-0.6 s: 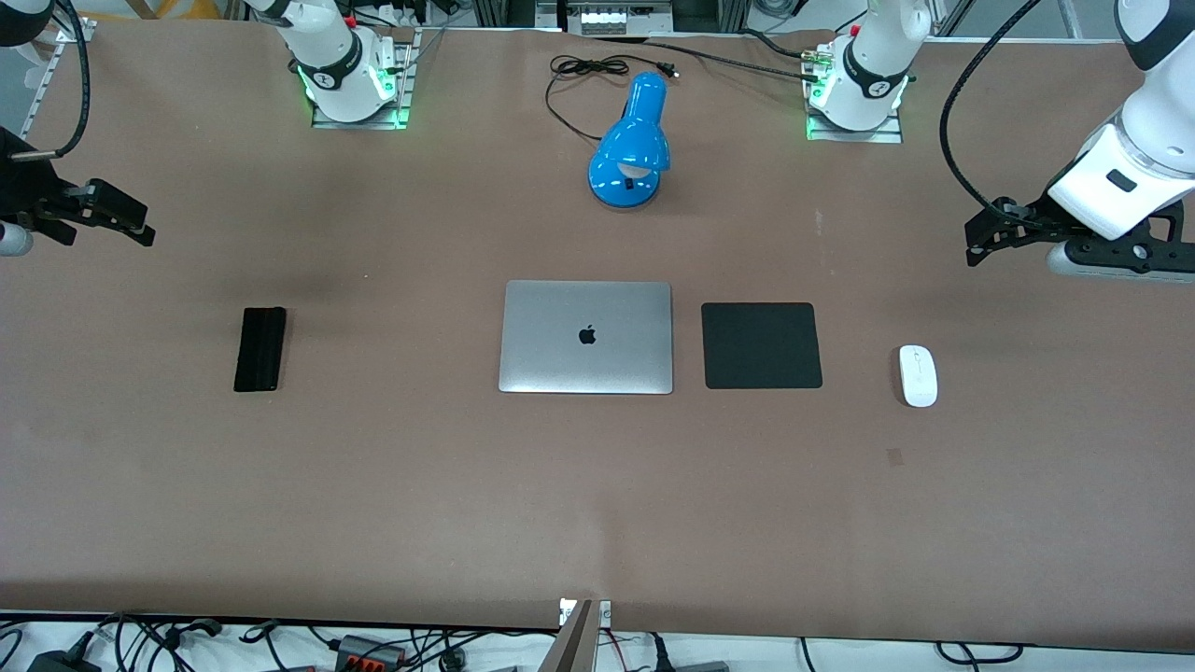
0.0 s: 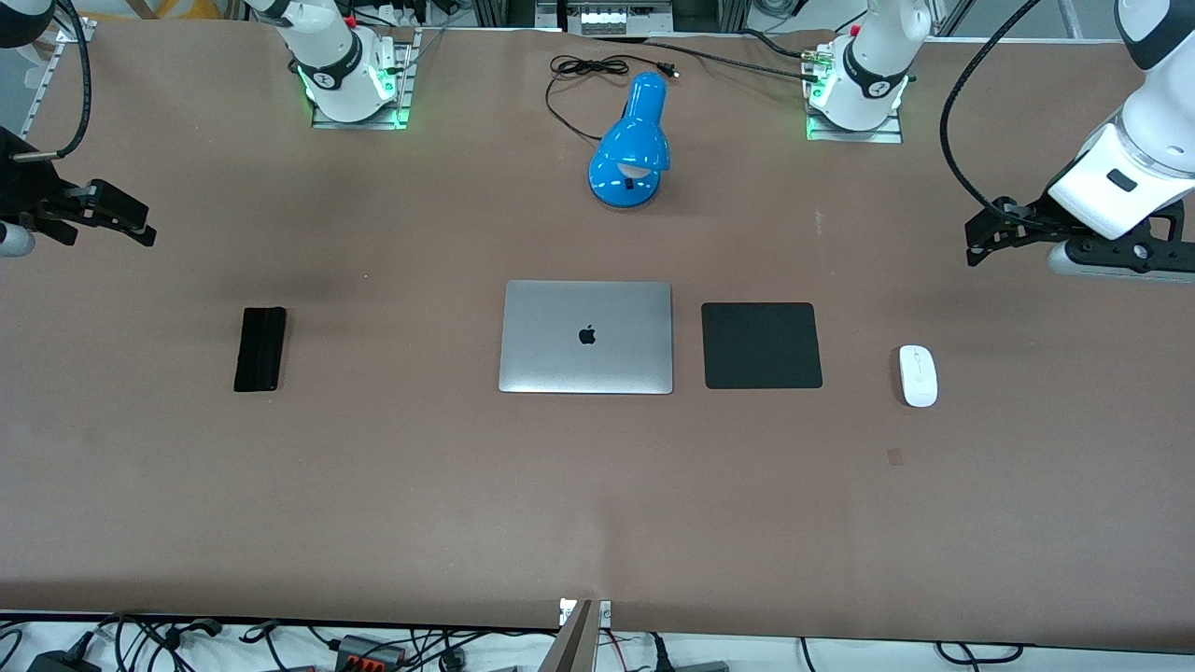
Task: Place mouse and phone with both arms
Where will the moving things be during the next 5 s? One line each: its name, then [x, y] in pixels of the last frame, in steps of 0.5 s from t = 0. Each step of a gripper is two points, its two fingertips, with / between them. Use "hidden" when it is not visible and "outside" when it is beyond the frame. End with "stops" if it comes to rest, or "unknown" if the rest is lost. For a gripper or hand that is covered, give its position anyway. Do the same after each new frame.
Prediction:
black phone: [260, 349] [260, 349] [260, 349] [260, 349] [260, 349] [260, 349] [260, 349] [260, 349] [260, 349] [266, 352] [326, 356]
white computer mouse: [917, 375] [917, 375] [917, 375] [917, 375] [917, 375] [903, 373] [870, 367] [837, 362] [795, 356] [782, 353] [780, 353]
robot's left gripper: [972, 260]/[1048, 265] [960, 251]/[1027, 254] [940, 349]/[996, 351] [912, 380]/[964, 385] [905, 380]/[954, 384] [895, 380]/[936, 383] [903, 380]/[935, 384] [844, 368]/[878, 374] [774, 364]/[805, 368] [767, 356]/[798, 360] [767, 358]/[814, 361]
robot's right gripper: [77, 239]/[149, 240] [105, 261]/[173, 262] [174, 337]/[228, 342] [209, 349]/[257, 354] [220, 348]/[266, 354] [228, 348]/[273, 354] [234, 349]/[280, 354] [236, 349]/[282, 353] [241, 348]/[280, 352] [244, 350]/[282, 353] [300, 360]/[341, 360]

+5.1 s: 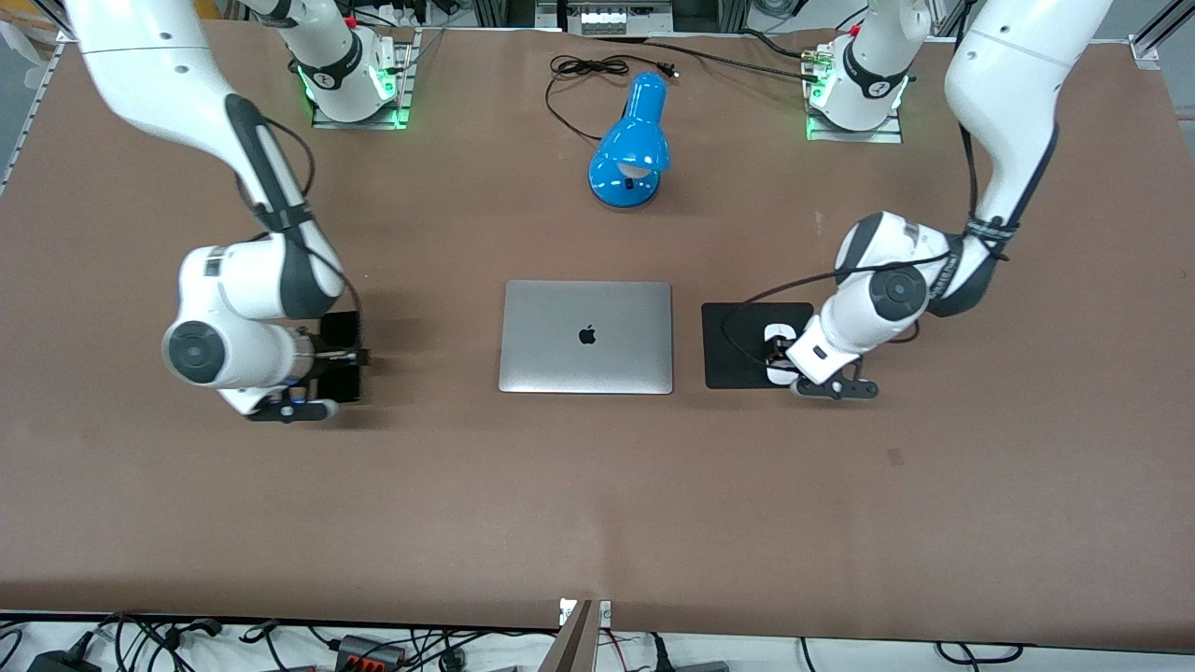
black phone: [338, 357] [402, 349] [447, 343] stops
robot's left gripper: [772, 359]/[820, 361] [853, 365]/[915, 372] [961, 311]/[1037, 319] [967, 259]/[1041, 270] [961, 253]/[1035, 264] [965, 258]/[1039, 269] [960, 259]/[1033, 270] stops
robot's right gripper: [318, 359]/[359, 359] [394, 347]/[434, 349] [432, 341]/[470, 344] [434, 341]/[474, 344] [378, 353]/[432, 357] [211, 341]/[279, 345] [98, 338]/[168, 340] [61, 326]/[134, 327] [83, 282]/[154, 283] [90, 264]/[160, 265] [88, 263]/[158, 263]

